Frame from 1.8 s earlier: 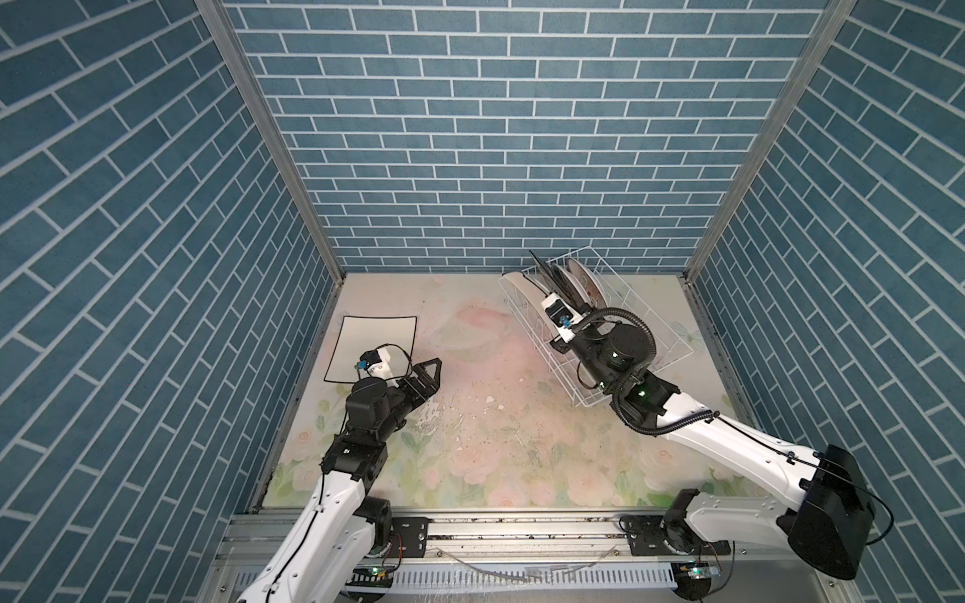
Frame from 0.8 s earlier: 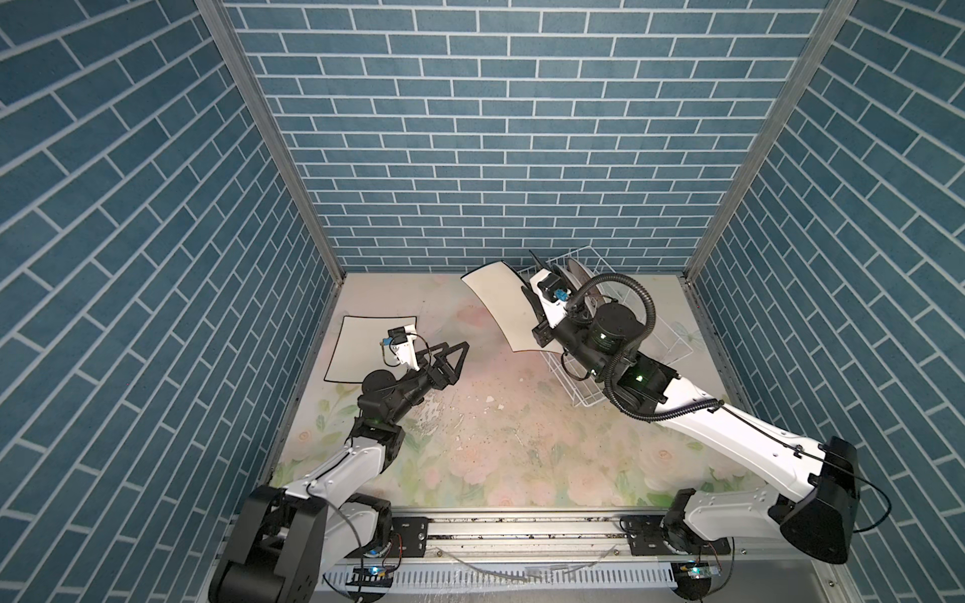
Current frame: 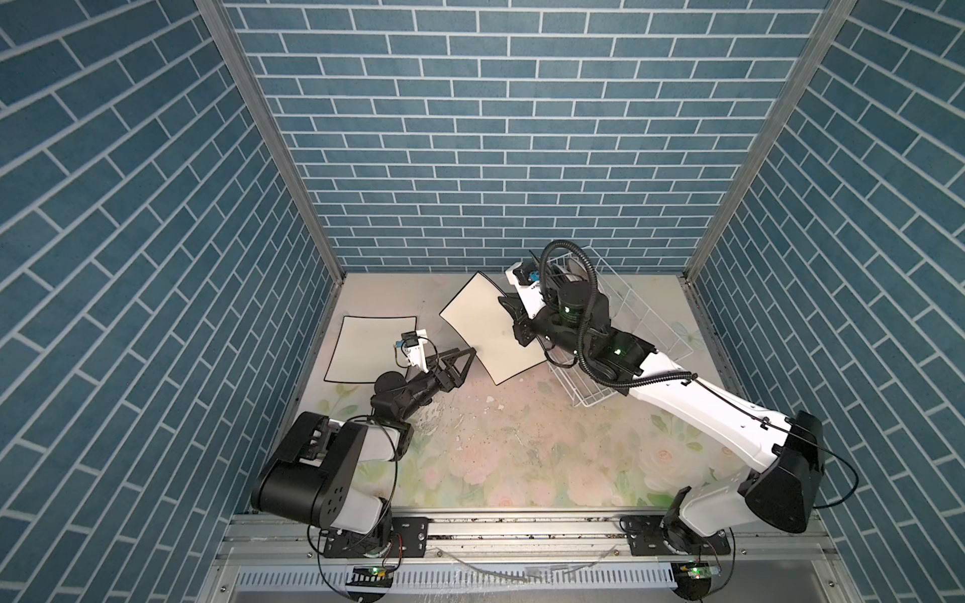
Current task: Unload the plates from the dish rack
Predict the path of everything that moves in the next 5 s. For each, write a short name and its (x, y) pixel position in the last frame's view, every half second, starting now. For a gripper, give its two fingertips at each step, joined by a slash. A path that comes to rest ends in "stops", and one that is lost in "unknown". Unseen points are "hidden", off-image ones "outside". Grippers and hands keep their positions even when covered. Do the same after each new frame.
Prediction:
white square plate with black rim: (493, 327) (501, 292) (493, 303) (495, 309) (493, 309) (489, 309) (486, 309) (476, 311) (444, 319) (412, 327) (388, 336)
robot's left gripper: (460, 350)/(475, 351) (466, 339)/(477, 342) (468, 332)/(477, 334) (469, 328)/(474, 330) (468, 329)/(471, 329) (467, 327)/(467, 327) (465, 326)/(465, 325) (455, 323)/(456, 322) (430, 327)/(430, 325) (401, 349)/(402, 346) (382, 358)/(383, 354)
robot's right gripper: (500, 298)/(503, 295) (523, 263)/(526, 262) (520, 269)/(522, 268) (521, 274)/(523, 273) (520, 273)/(521, 273) (518, 274)/(519, 274) (517, 270)/(522, 270) (527, 257)/(536, 259) (545, 266)/(556, 269) (562, 277)/(578, 275) (563, 288)/(582, 284)

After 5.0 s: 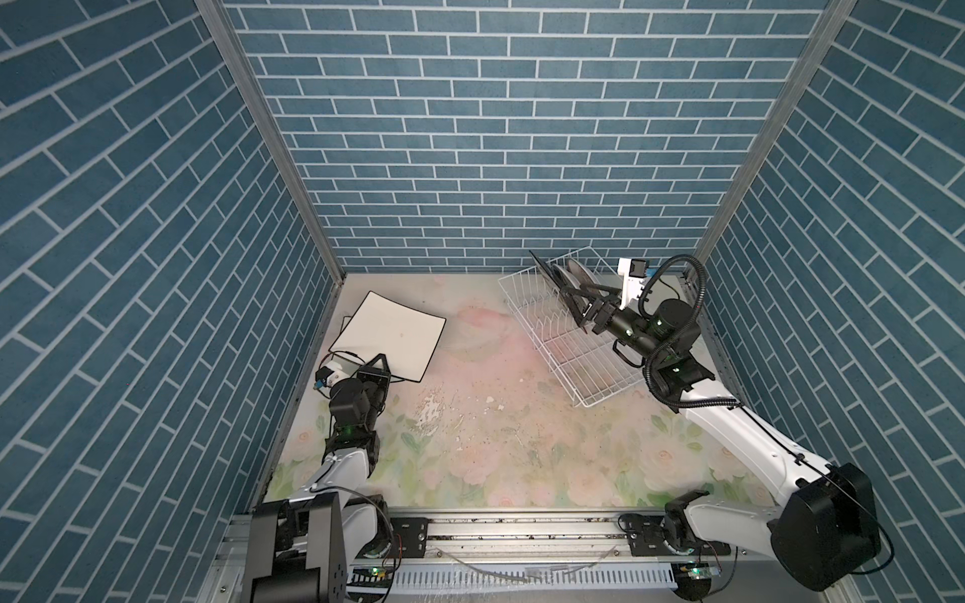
white square plate with black rim: (388, 336) (366, 333) (365, 335) (364, 337) (364, 339) (365, 342) (365, 344) (366, 347) (367, 345) (368, 347) (368, 354)
robot's left gripper: (382, 358)/(383, 354) (362, 357)/(362, 354) (357, 361)/(356, 358) (358, 360)/(358, 357) (360, 361)/(359, 358) (361, 364)/(360, 360) (362, 365)/(361, 361) (363, 367)/(362, 363) (361, 361)/(358, 351) (360, 365)/(357, 349) (361, 376)/(358, 352)

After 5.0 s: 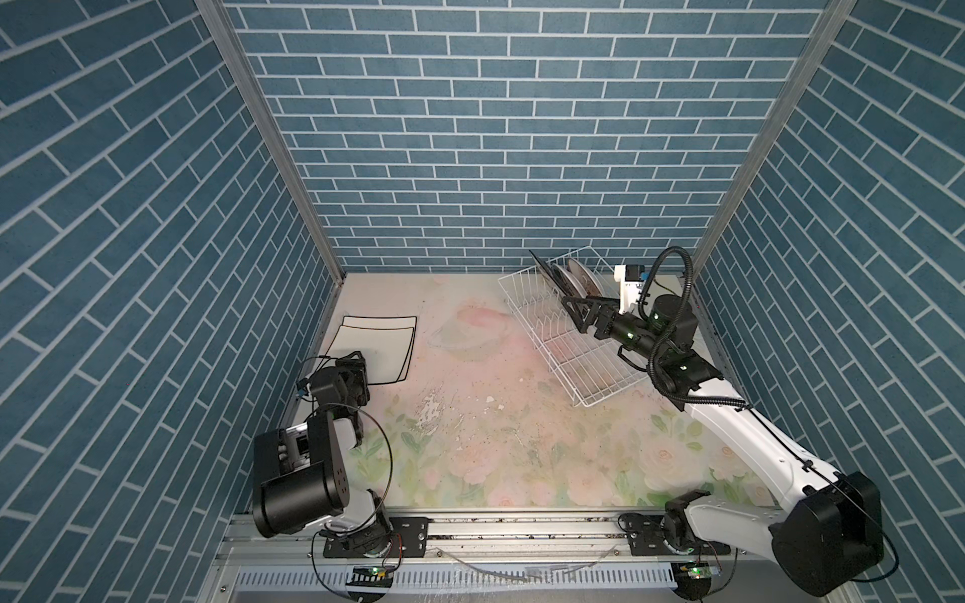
robot's right gripper: (565, 299)/(586, 299) (565, 299)/(587, 298) (566, 301)/(588, 300) (566, 301)/(588, 300) (566, 300)/(588, 300) (567, 299)/(590, 299) (569, 298)/(592, 298) (570, 297)/(592, 298) (571, 297)/(593, 298) (571, 297)/(594, 297) (576, 310)/(603, 311)

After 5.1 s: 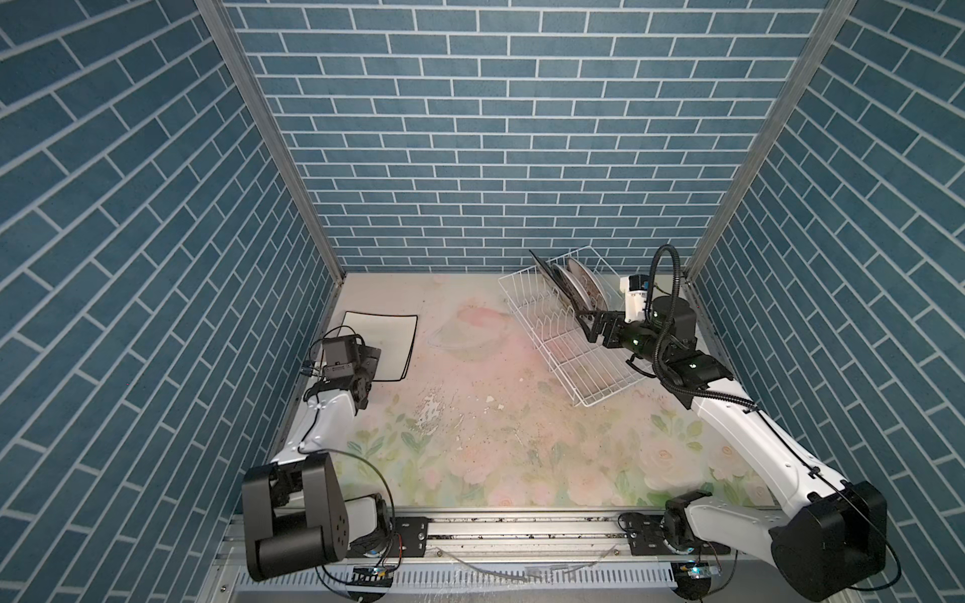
robot's left gripper: (360, 390)/(370, 353) (379, 378)/(400, 348) (392, 373)/(415, 347) (401, 375)/(423, 350) stops
robot's right gripper: (578, 314)/(607, 314) (573, 317)/(607, 309) (564, 316)/(590, 304) (560, 311)/(579, 300) (564, 309)/(578, 300) (564, 303)/(573, 297) (570, 297)/(575, 294) (568, 300)/(572, 297) (570, 302)/(575, 300) (572, 300)/(576, 298) (572, 294)/(576, 291)

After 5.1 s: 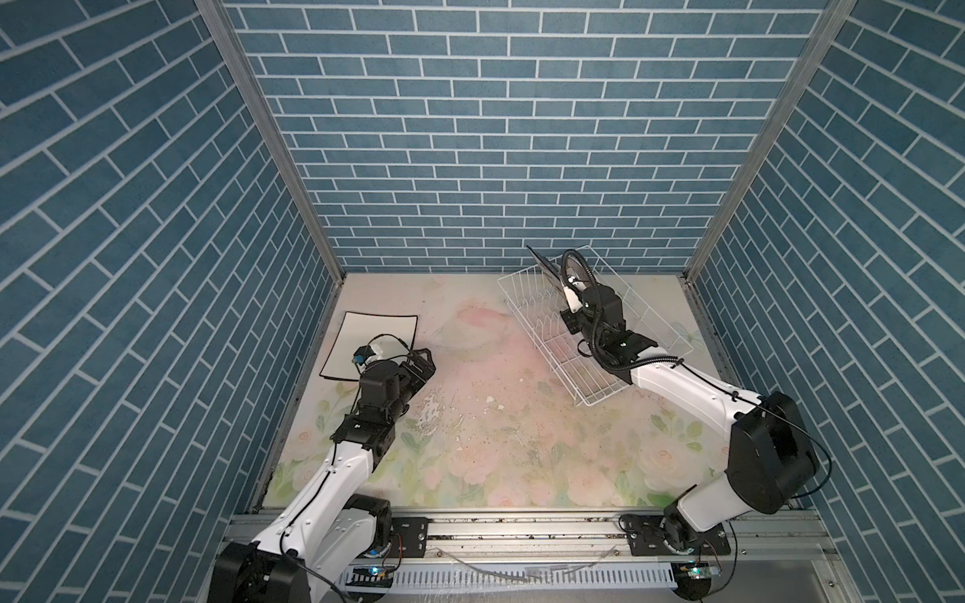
floral square plate: (558, 285) (554, 286) (553, 288) (534, 298) (511, 309) (490, 313) (481, 310) (483, 307) (482, 300) (480, 290) (476, 283)
robot's left gripper: (406, 375)/(428, 351) (406, 375)/(428, 351) (405, 375)/(428, 351) (406, 372)/(428, 349) (413, 366)/(432, 346) (422, 361)/(437, 341) (432, 357)/(443, 338) (423, 356)/(435, 337) (425, 341)/(434, 322) (438, 323)/(442, 307) (450, 323)/(452, 311)
robot's right gripper: (572, 293)/(576, 290) (569, 291)/(574, 288) (570, 286)/(575, 284) (557, 292)/(562, 289) (527, 296)/(531, 294) (505, 295)/(510, 294) (504, 290)/(508, 289) (512, 292)/(515, 293) (514, 289)/(516, 290) (514, 283)/(515, 285) (509, 278)/(510, 280)

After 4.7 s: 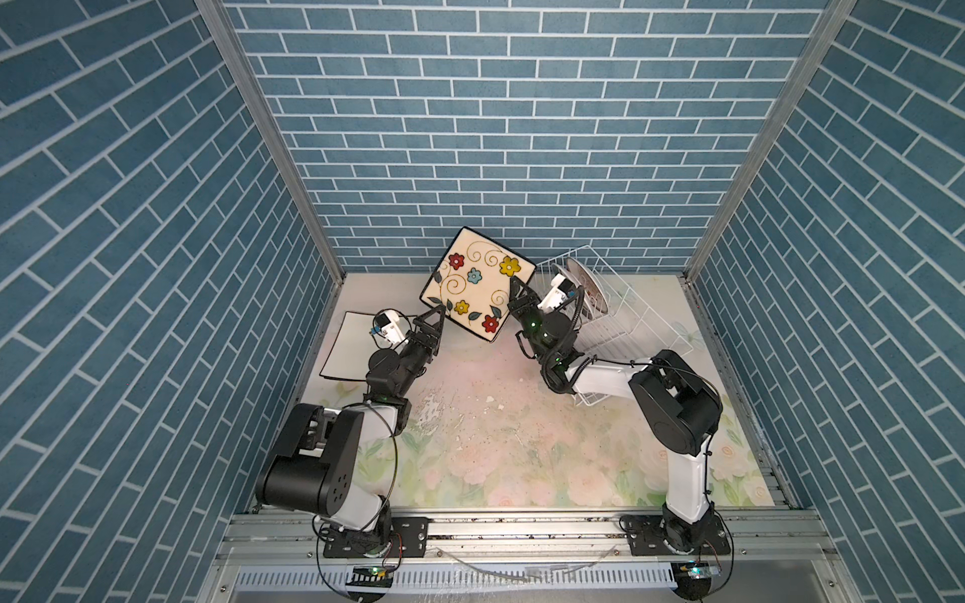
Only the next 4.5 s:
floral square plate: (478, 283) (474, 283) (472, 283) (470, 285) (469, 286) (469, 284) (470, 286) (466, 292) (449, 299) (425, 315)
robot's left gripper: (441, 322)/(444, 307) (454, 319)/(456, 311) (456, 316)/(458, 310) (455, 312)/(457, 307) (455, 309)/(456, 305) (455, 306)/(455, 304) (455, 307)/(455, 305) (453, 310)/(453, 308) (438, 321)/(438, 319) (416, 334)/(416, 331)
robot's right gripper: (512, 277)/(513, 279) (508, 278)/(510, 280) (508, 278)/(509, 280) (505, 279)/(506, 281) (505, 280)/(506, 282) (505, 279)/(506, 281) (505, 269)/(506, 284) (518, 268)/(516, 287) (535, 278)/(532, 297) (541, 299)/(544, 318)

